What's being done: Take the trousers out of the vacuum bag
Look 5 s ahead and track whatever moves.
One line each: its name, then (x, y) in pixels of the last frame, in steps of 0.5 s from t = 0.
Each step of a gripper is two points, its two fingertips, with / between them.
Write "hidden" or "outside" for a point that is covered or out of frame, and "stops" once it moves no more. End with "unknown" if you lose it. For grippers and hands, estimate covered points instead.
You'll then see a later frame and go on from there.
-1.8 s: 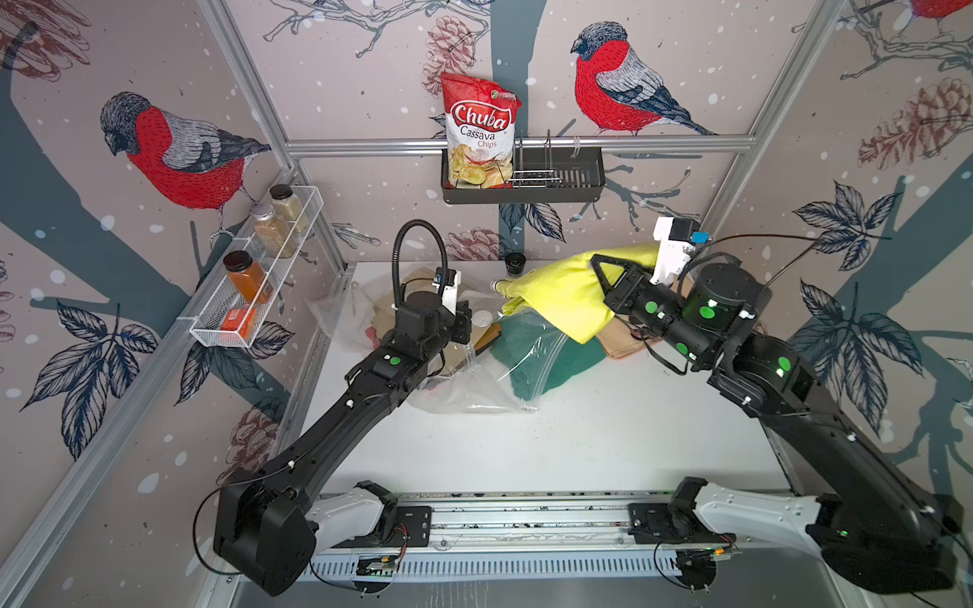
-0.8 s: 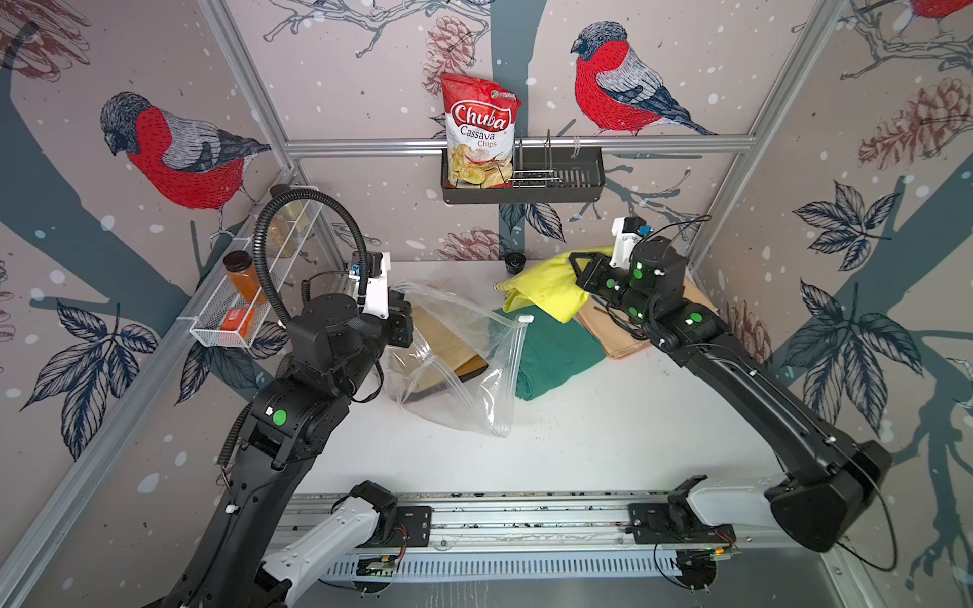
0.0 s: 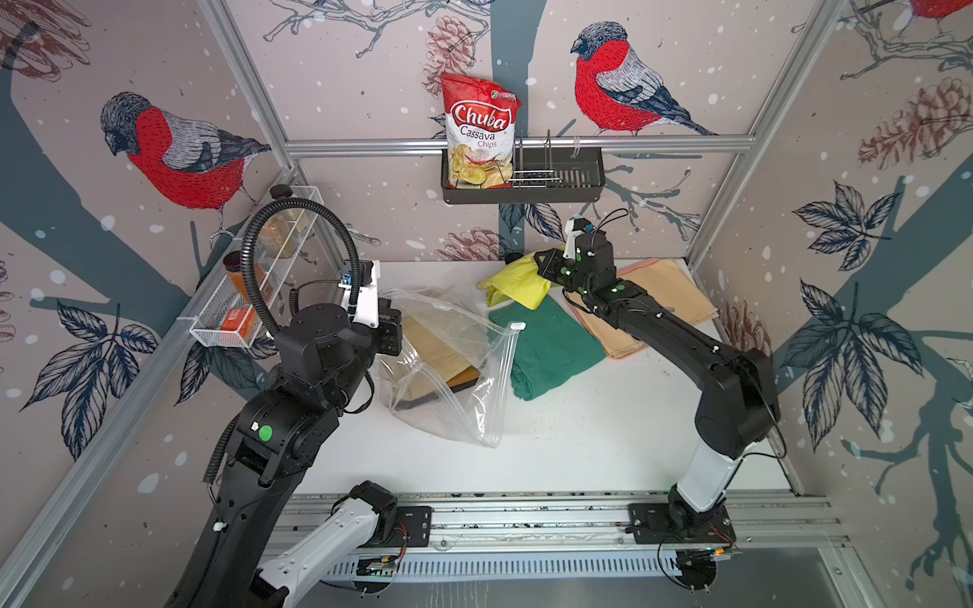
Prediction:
yellow trousers: (521, 283) (526, 310) (529, 318) (531, 324) (532, 331) (534, 337) (537, 342) stops
robot's left gripper: (387, 292)/(389, 292) (389, 297)/(391, 297) (401, 291)/(403, 291) (399, 292)/(401, 292) (402, 289)/(404, 290) (394, 283)/(397, 283) (393, 281)/(396, 282) (398, 281)/(400, 282) (434, 297)/(435, 297) (448, 298)/(449, 298) (462, 287)/(464, 288)
robot's right gripper: (535, 254)/(537, 256) (540, 295)/(542, 296) (536, 312)/(538, 313) (525, 298)/(527, 300) (538, 331)/(540, 333) (545, 349)/(547, 351) (553, 358)/(556, 360) (558, 352)/(573, 360) (576, 346)/(597, 356) (561, 333)/(580, 339) (521, 351)/(538, 353)

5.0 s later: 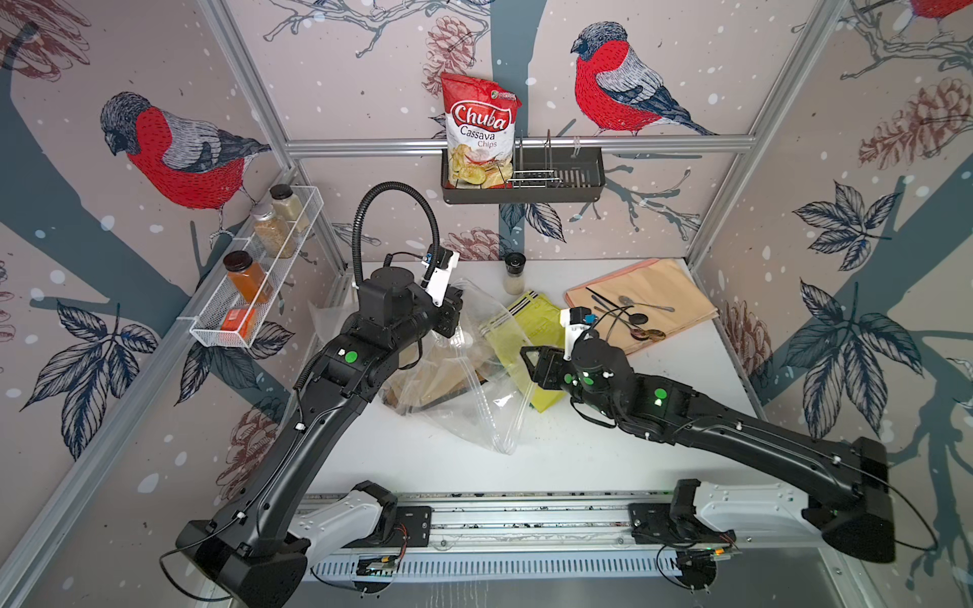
clear plastic vacuum bag: (436, 360) (433, 357) (429, 350) (435, 357) (434, 358) (431, 355) (429, 352) (430, 351) (425, 349) (421, 347) (417, 347)
robot's left gripper: (462, 287)/(464, 288) (468, 283)/(470, 284) (462, 267)/(464, 267) (477, 282)/(479, 283) (487, 300)/(488, 301) (485, 297)/(486, 298) (484, 297)/(485, 298) (486, 306)/(488, 307) (486, 309)/(487, 311) stops
robot's right gripper: (521, 351)/(538, 353) (490, 359)/(505, 360) (465, 373)/(479, 375) (466, 375)/(479, 380) (461, 380)/(472, 388) (451, 376)/(460, 385) (446, 371)/(454, 381) (458, 356)/(466, 366) (445, 349)/(453, 358) (434, 351)/(440, 358) (429, 353)/(431, 354)

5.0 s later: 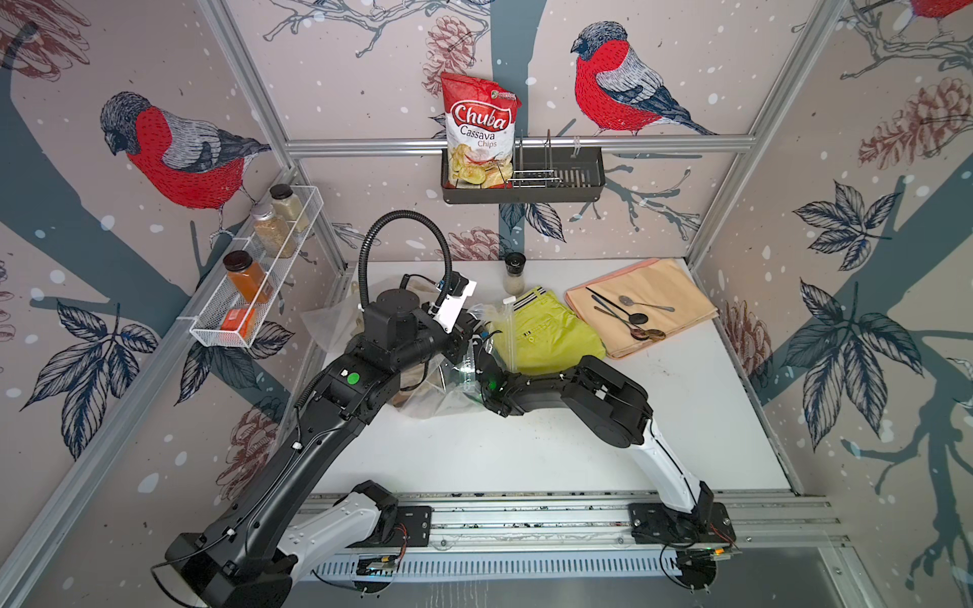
beige trousers: (427, 359) (429, 359) (432, 359) (438, 359) (445, 355) (460, 347) (479, 336) (498, 325) (546, 299) (571, 287) (558, 288)
robot's left gripper: (481, 314)/(483, 315) (478, 315)/(479, 316) (473, 308)/(475, 309) (469, 300)/(471, 301) (467, 297)/(468, 298) (463, 301)/(465, 301) (457, 303)/(459, 304) (451, 307)/(452, 307) (437, 313)/(438, 313) (420, 303)/(421, 303) (386, 281)/(388, 281)
robot's right gripper: (429, 353)/(431, 354) (428, 346)/(430, 347) (431, 343)/(432, 344) (441, 349)/(444, 350) (454, 344)/(456, 345) (465, 334)/(467, 335) (478, 315)/(480, 316) (507, 297)/(509, 297) (547, 273)/(549, 273) (580, 250)/(582, 251) (566, 258)/(568, 259)

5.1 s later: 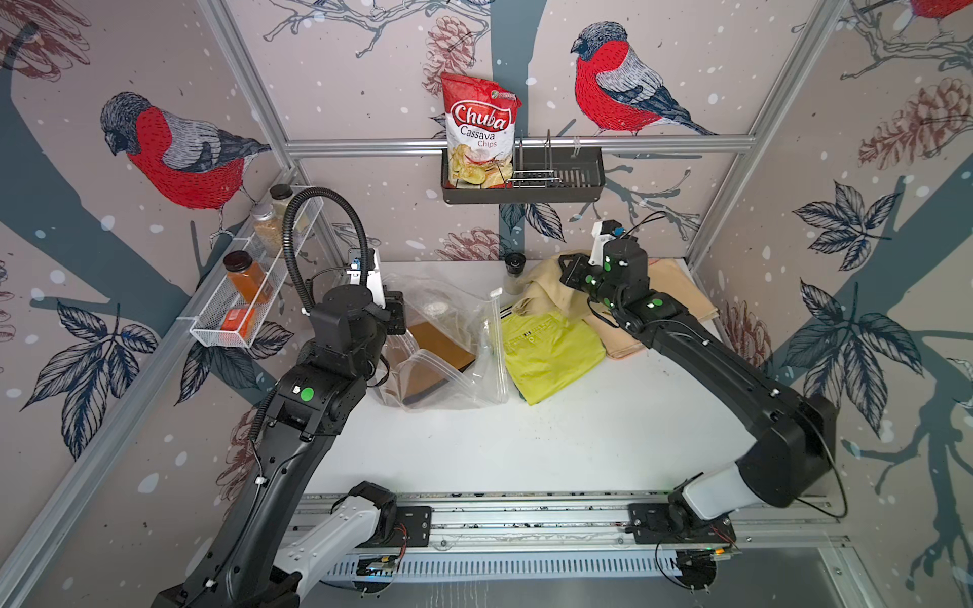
beige trousers: (553, 289) (531, 274) (534, 318) (537, 321) (541, 325) (543, 326) (543, 328) stops
robot's left gripper: (381, 283)/(383, 283) (377, 282)/(379, 282) (383, 281)/(385, 281) (387, 278)/(389, 278) (391, 282)/(393, 282) (392, 283)/(394, 283) (387, 286)/(389, 286) (390, 288)/(392, 288) (393, 287)/(395, 287) (403, 287)/(405, 287) (401, 284)/(403, 284)
robot's right gripper: (560, 258)/(562, 259) (537, 250)/(539, 251) (541, 315)/(543, 316) (551, 331)/(554, 333) (553, 337)/(566, 344) (537, 355)/(559, 359) (531, 339)/(534, 340) (527, 360)/(528, 361) (540, 362)/(557, 375) (588, 362)/(604, 378) (579, 364)/(592, 377)

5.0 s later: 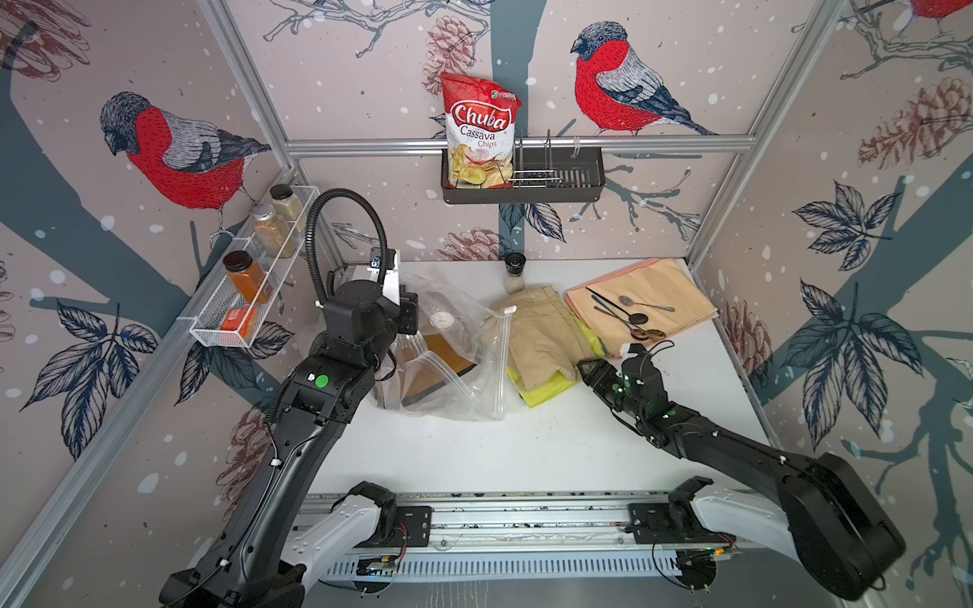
robot's left gripper: (401, 284)/(403, 284) (397, 287)/(399, 287) (398, 290)/(400, 290) (398, 291)/(400, 291) (399, 291)/(401, 291) (398, 292)/(400, 292) (396, 292)/(398, 293) (397, 293)/(399, 293) (401, 291)/(403, 292) (411, 287)/(413, 287) (430, 285)/(432, 286)
robot's right gripper: (579, 364)/(592, 377) (577, 355)/(587, 366) (573, 346)/(582, 356) (574, 353)/(585, 364) (581, 356)/(594, 366) (572, 353)/(582, 361) (575, 350)/(575, 350) (593, 345)/(599, 348) (585, 336)/(608, 344) (570, 331)/(593, 337) (495, 338)/(511, 338)

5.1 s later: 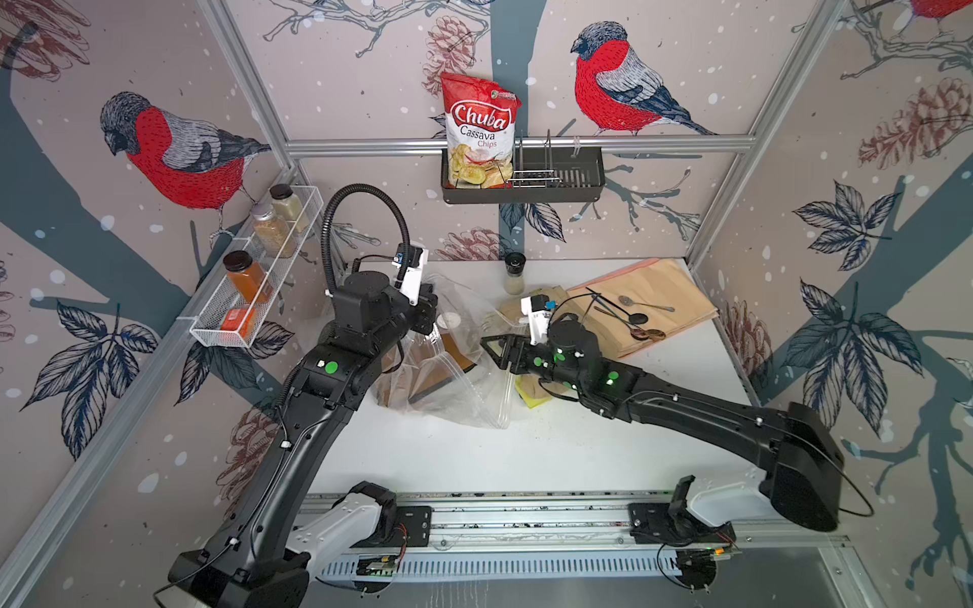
clear plastic vacuum bag: (423, 347) (424, 345) (428, 343) (430, 354) (431, 362) (433, 363) (432, 361) (429, 358) (427, 356) stops
robot's left gripper: (432, 283)/(434, 284) (448, 283)/(450, 283) (447, 275)/(449, 275) (455, 289)/(456, 290) (462, 313)/(464, 314) (461, 318)/(463, 319) (459, 318)/(460, 319) stops
robot's right gripper: (481, 342)/(498, 342) (440, 343)/(455, 348) (433, 370)/(450, 375) (437, 363)/(452, 373) (439, 374)/(449, 387) (441, 368)/(449, 381) (440, 362)/(447, 375) (432, 359)/(439, 371) (425, 351)/(433, 360) (417, 350)/(425, 359) (411, 342)/(420, 351)

